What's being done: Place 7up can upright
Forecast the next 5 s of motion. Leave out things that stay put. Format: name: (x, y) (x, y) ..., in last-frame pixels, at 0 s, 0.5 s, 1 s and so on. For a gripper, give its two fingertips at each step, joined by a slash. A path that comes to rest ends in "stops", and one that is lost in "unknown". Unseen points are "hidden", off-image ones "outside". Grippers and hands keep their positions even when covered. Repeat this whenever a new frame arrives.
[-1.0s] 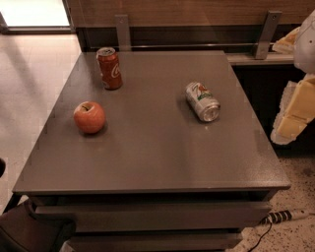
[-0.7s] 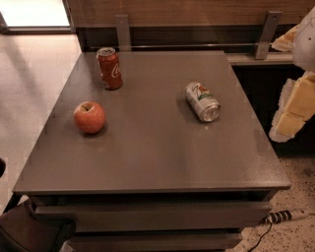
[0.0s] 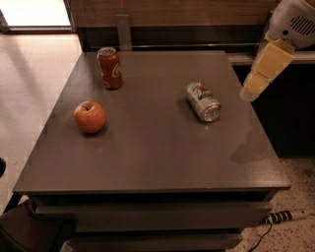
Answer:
robot gripper with yellow fingers: (247, 97)/(266, 38) (228, 86)/(260, 47) (218, 83)/(262, 59) (201, 83)/(250, 65) (187, 86)/(239, 72) (181, 95)/(236, 83) (175, 102)/(230, 91) (181, 108)/(220, 95) (188, 109)/(215, 97) (188, 109)/(213, 96) (188, 106)/(213, 94)

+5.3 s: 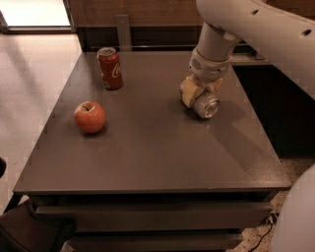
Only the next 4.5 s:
silver 7up can: (199, 98) (206, 74) (205, 59) (201, 54) (200, 63) (199, 71) (200, 77) (200, 83) (199, 86) (198, 86)
robot gripper with yellow fingers: (188, 105)/(213, 93) (192, 81)/(216, 69) (192, 66)/(211, 54) (191, 62)/(206, 50) (191, 71)/(205, 57) (191, 80)/(204, 64) (192, 86)/(204, 70) (191, 92)/(204, 77) (190, 94)/(203, 79) (189, 94)/(203, 80)

